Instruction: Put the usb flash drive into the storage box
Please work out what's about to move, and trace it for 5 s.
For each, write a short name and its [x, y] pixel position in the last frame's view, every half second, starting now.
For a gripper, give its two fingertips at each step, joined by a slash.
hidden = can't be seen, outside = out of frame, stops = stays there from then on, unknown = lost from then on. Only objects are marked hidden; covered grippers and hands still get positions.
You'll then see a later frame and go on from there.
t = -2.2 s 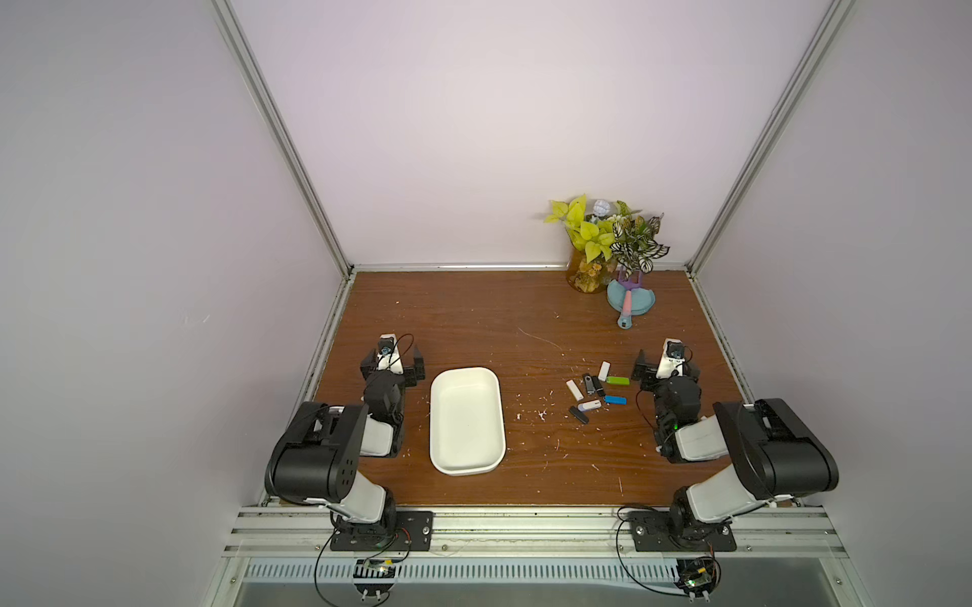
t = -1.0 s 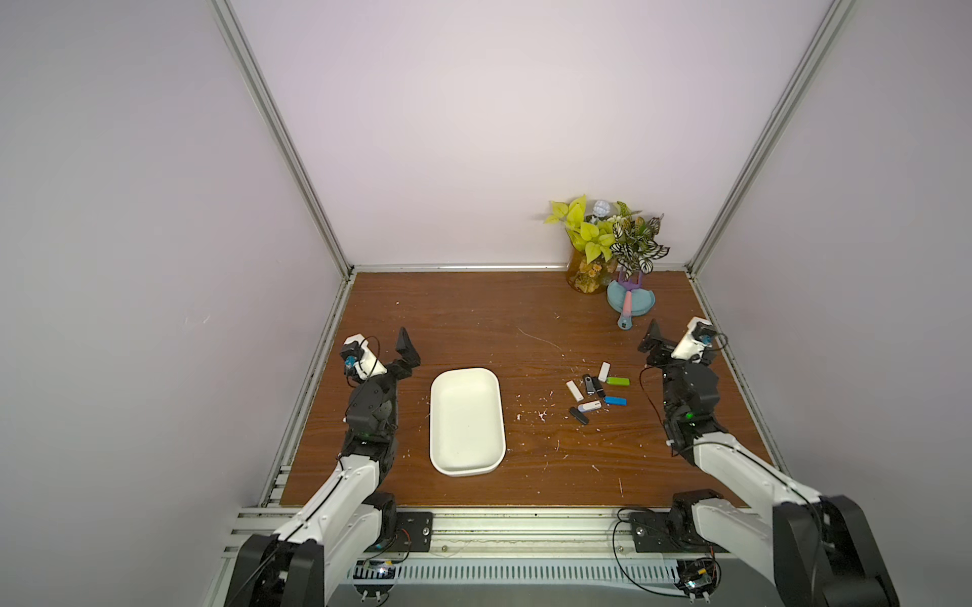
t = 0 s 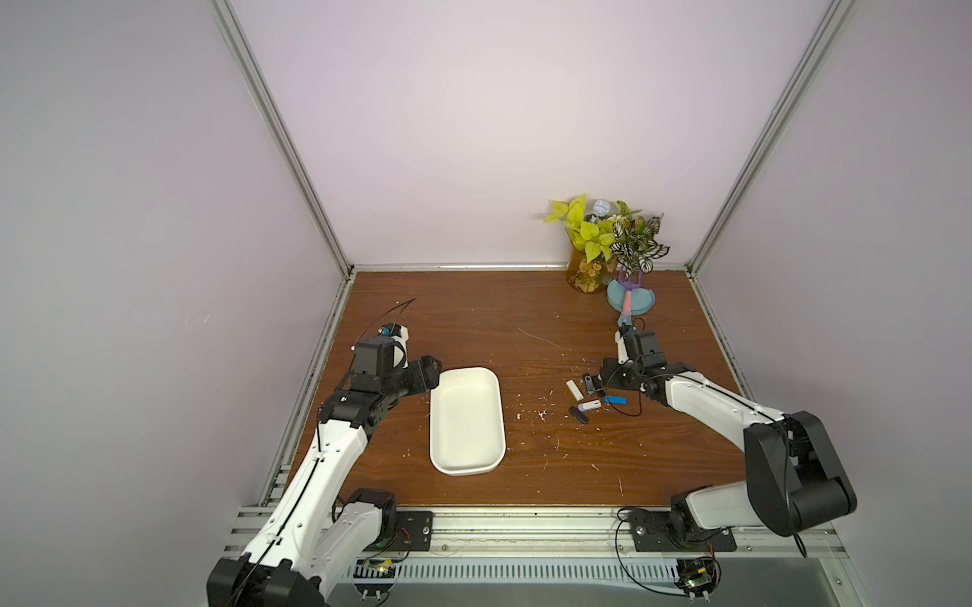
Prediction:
black usb flash drive: [597, 387] [597, 387] [597, 387] [571, 390] [507, 399] hidden hidden hidden hidden hidden hidden
robot's left gripper: [414, 372]/[440, 364] [412, 373]/[438, 365] [412, 373]/[438, 365] [409, 373]/[439, 364] [412, 372]/[440, 364] [379, 375]/[414, 360] [376, 377]/[412, 360] [375, 379]/[411, 362] [391, 372]/[425, 361] [519, 393]/[547, 399] [564, 413]/[589, 416]
robot's right gripper: [601, 371]/[619, 373] [592, 387]/[607, 387] [594, 387]/[603, 386] [593, 378]/[599, 378] [528, 381]/[533, 380] [442, 405]/[448, 404] [445, 396]/[450, 396] [436, 396]/[447, 396] [497, 353]/[508, 351] [645, 368]/[655, 375] [644, 369]/[654, 376]

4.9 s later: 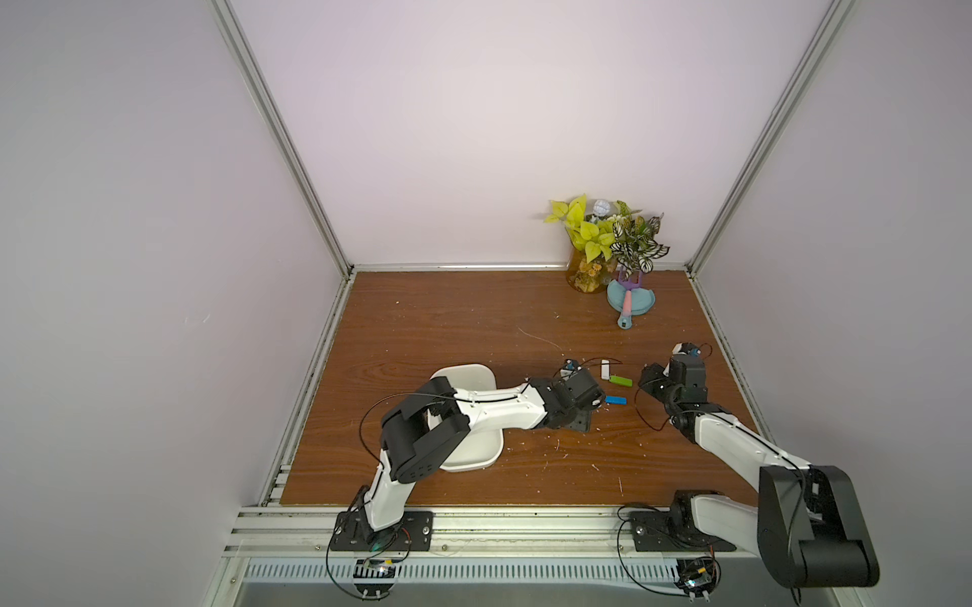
robot's left gripper: [562, 412]/[586, 415] [575, 410]/[599, 414] [574, 415]/[590, 419] [574, 417]/[579, 418] [565, 410]/[569, 412] [473, 400]/[477, 400] [449, 426]/[452, 427] [445, 423]/[458, 424] [461, 395]/[481, 397] [457, 401]/[477, 404] [457, 401]/[477, 404]
robot's right gripper: [644, 369]/[654, 376] [642, 368]/[653, 375] [640, 368]/[650, 374] [638, 368]/[648, 375] [637, 369]/[647, 375] [634, 370]/[643, 377] [630, 371]/[640, 378] [626, 371]/[637, 379] [594, 370]/[608, 374] [589, 398]/[607, 401] [583, 388]/[597, 387]

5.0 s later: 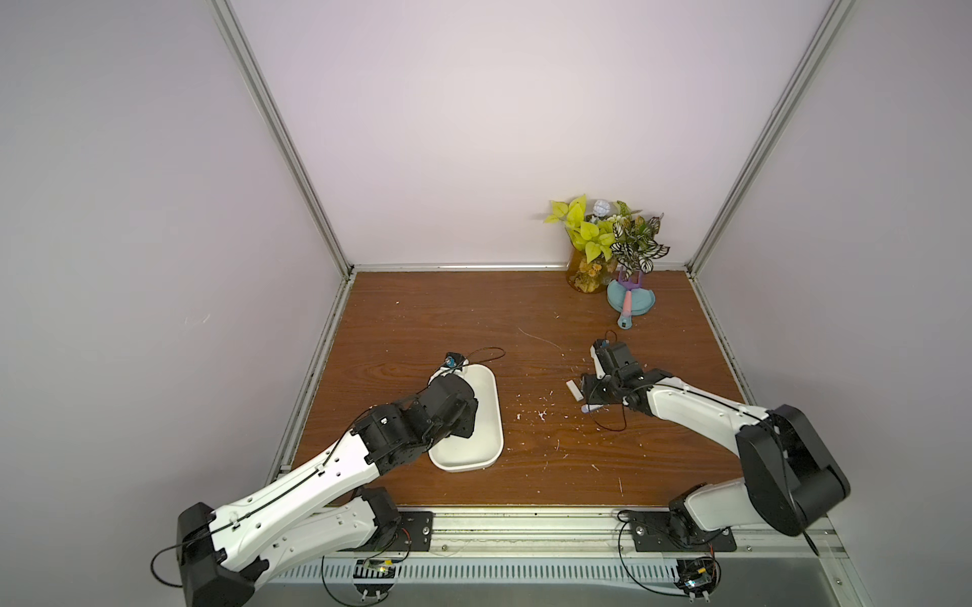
white and lilac usb flash drive: [592, 405] [592, 405] hidden hidden hidden hidden hidden [481, 387] hidden hidden hidden
robot's left gripper: [457, 401]/[477, 404] [457, 401]/[477, 404] [457, 402]/[477, 405] [456, 402]/[477, 405] [456, 402]/[477, 405] [456, 402]/[477, 405] [454, 400]/[475, 403] [442, 393]/[463, 395] stops
robot's right gripper: [584, 389]/[599, 388] [578, 391]/[593, 390] [583, 410]/[599, 411] [578, 418]/[592, 419] [580, 415]/[588, 415] [582, 419]/[590, 418] [568, 413]/[574, 413] [477, 395]/[483, 395] [453, 396]/[459, 396] [445, 388]/[451, 388] [460, 391]/[466, 391]

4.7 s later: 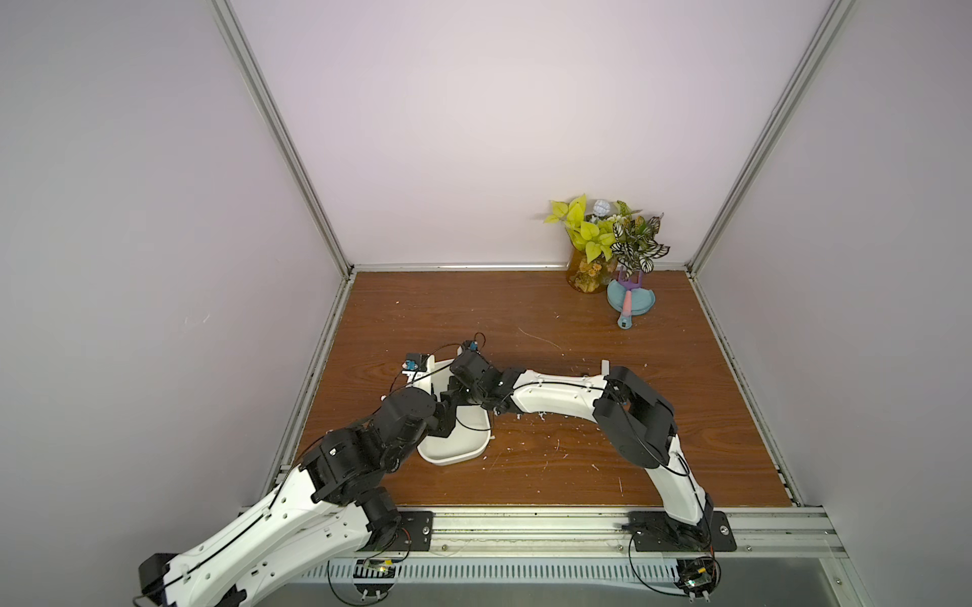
robot's left gripper: [437, 392]/[459, 393] [437, 392]/[459, 393] [437, 392]/[459, 393] [437, 393]/[459, 393] [437, 393]/[459, 393] [436, 393]/[459, 393] [437, 393]/[460, 393] [479, 398]/[500, 402] [553, 381]/[563, 385] [570, 382]/[579, 385] [582, 390]/[591, 394]
robot's right gripper: [449, 389]/[454, 389] [472, 388]/[478, 388] [463, 376]/[470, 376] [450, 386]/[456, 385] [454, 385]/[460, 385] [451, 384]/[460, 384] [483, 341]/[495, 341] [623, 370]/[635, 375] [641, 373]/[652, 379] stops

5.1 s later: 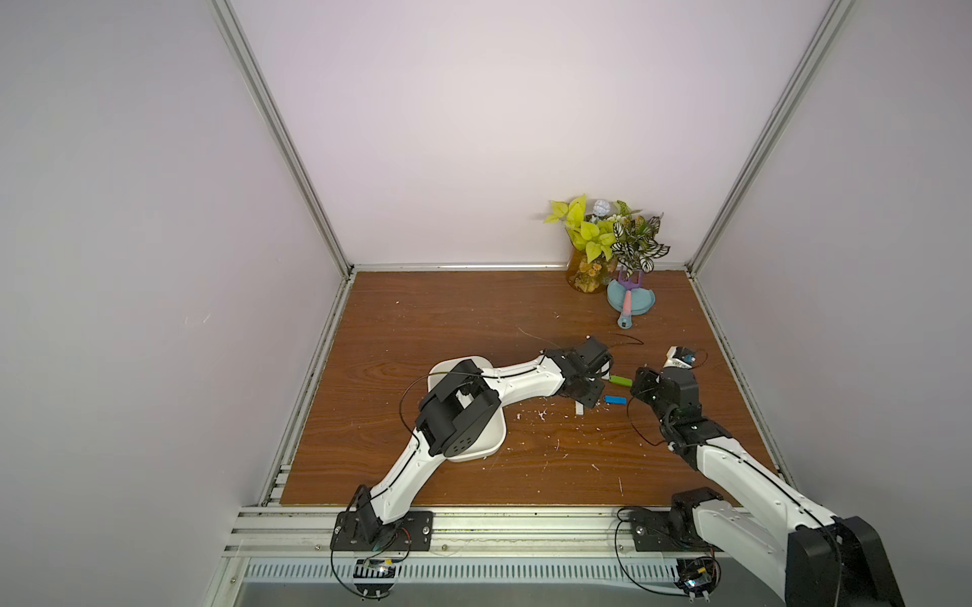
robot's left gripper: [584, 390]/[594, 395] [594, 385]/[606, 391] [584, 366]/[599, 379] [597, 350]/[608, 367] [591, 368]/[599, 379] [584, 371]/[596, 384] [585, 386]/[598, 403] [587, 387]/[594, 396] [591, 384]/[593, 386] [544, 346]/[547, 348] [462, 402]/[465, 402]

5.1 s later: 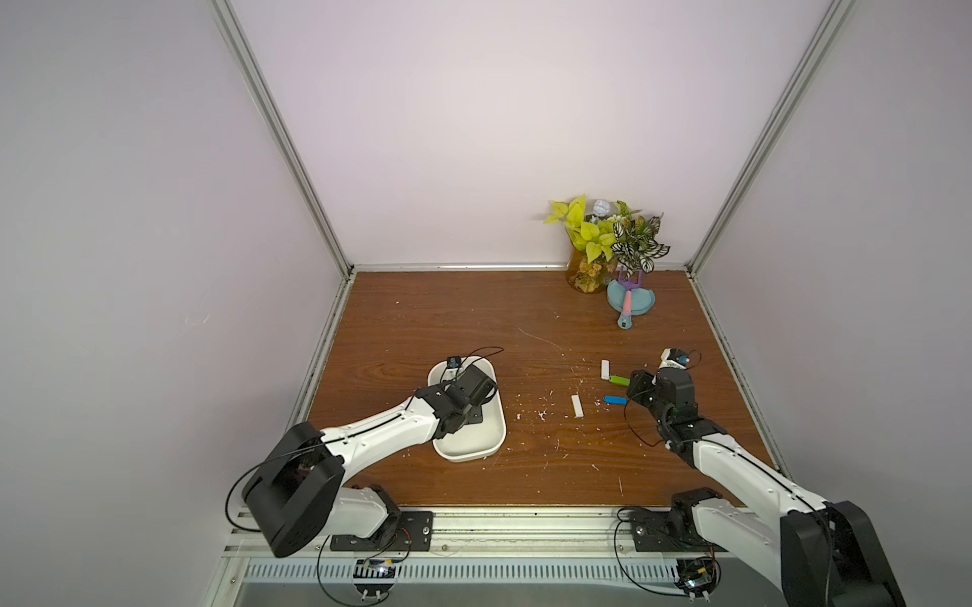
white usb flash drive: [577, 407] [577, 407] [577, 407] [577, 407] [577, 407] [577, 407] hidden hidden [516, 363] hidden hidden
robot's left gripper: [463, 407]/[466, 406] [463, 417]/[466, 416] [458, 418]/[466, 416] [464, 396]/[478, 393] [441, 388]/[465, 386] [422, 381]/[450, 381] stops
robot's right gripper: [632, 372]/[644, 379] [632, 373]/[643, 379] [630, 374]/[641, 380] [626, 374]/[639, 380] [575, 375]/[592, 377] [570, 405]/[587, 406] [571, 409]/[581, 408] [571, 403]/[577, 403] [497, 370]/[502, 370] [461, 393]/[467, 392] [464, 390]/[470, 389]

